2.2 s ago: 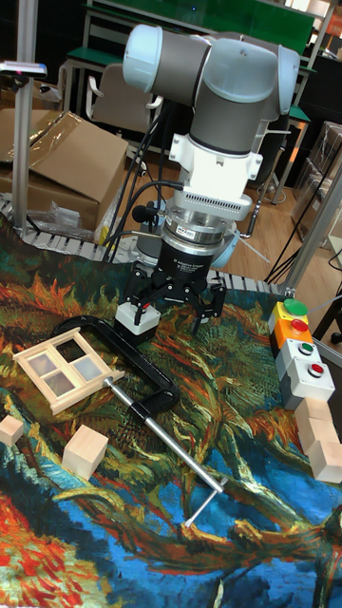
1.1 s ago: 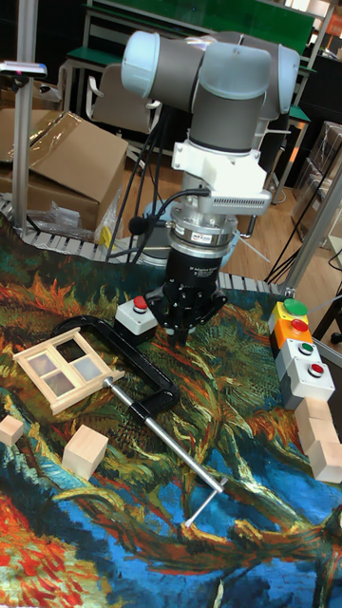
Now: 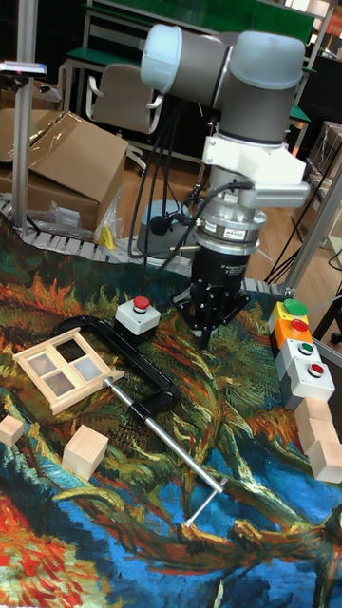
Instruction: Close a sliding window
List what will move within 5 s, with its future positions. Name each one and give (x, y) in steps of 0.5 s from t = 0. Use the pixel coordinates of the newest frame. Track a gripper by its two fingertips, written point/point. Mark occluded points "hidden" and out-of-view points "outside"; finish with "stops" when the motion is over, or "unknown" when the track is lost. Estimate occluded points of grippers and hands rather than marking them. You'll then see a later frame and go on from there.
black two-finger gripper: (201, 348)/(206, 348) (183, 354)/(187, 353) (168, 356)/(172, 356) (158, 357)/(162, 356) (141, 358)/(145, 358) (126, 360)/(130, 359) (119, 359)/(123, 358) (108, 359)/(112, 358) (96, 364)/(99, 362) (94, 370)/(98, 368) (93, 375)/(97, 373)

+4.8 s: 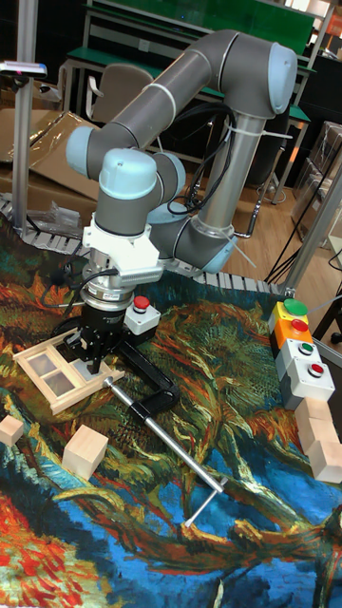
wooden sliding window sash with frosted pane: (87, 369) (87, 369) (87, 369) (87, 369) (87, 369) (87, 369) (87, 369) (87, 368) (85, 366) (82, 362) (82, 361)
black two-finger gripper: (93, 375)/(97, 373) (94, 375)/(98, 373) (92, 371)/(96, 370) (90, 368)/(94, 367) (88, 367)/(92, 365) (87, 367)/(91, 365) (87, 367)/(90, 365) (86, 366)/(90, 365) (84, 363)/(88, 362) (81, 358)/(85, 356) (80, 356)/(84, 354)

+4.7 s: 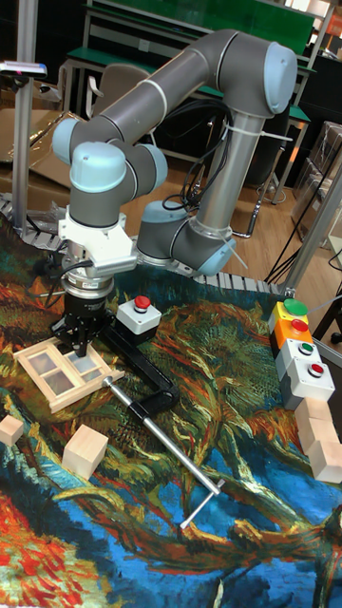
wooden sliding window sash with frosted pane: (82, 361) (82, 361) (81, 361) (81, 361) (81, 361) (81, 361) (81, 361) (80, 360) (78, 357) (76, 355) (76, 354)
black two-finger gripper: (81, 357)/(84, 355) (79, 355)/(83, 353) (78, 352)/(82, 351) (78, 355)/(82, 353) (79, 358)/(82, 357) (79, 359)/(83, 357) (80, 359)/(84, 358) (79, 358)/(82, 356) (75, 353)/(78, 351) (71, 348)/(75, 347) (71, 349)/(75, 347)

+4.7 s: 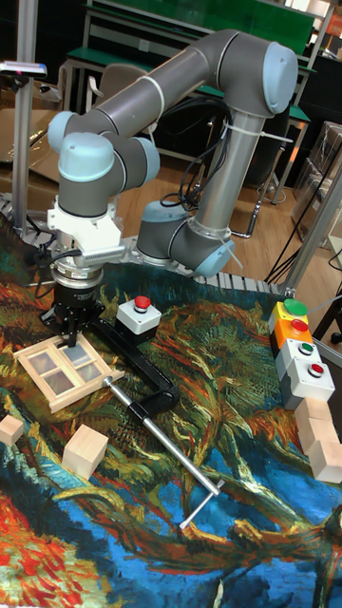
black two-finger gripper: (70, 347)/(74, 346) (72, 349)/(76, 348) (74, 352)/(78, 350) (76, 354)/(80, 352) (74, 351)/(78, 349) (72, 349)/(76, 347) (74, 343)/(78, 341) (78, 339)/(82, 338) (82, 337)/(85, 336) (113, 345)/(117, 344) (145, 352)/(149, 351)

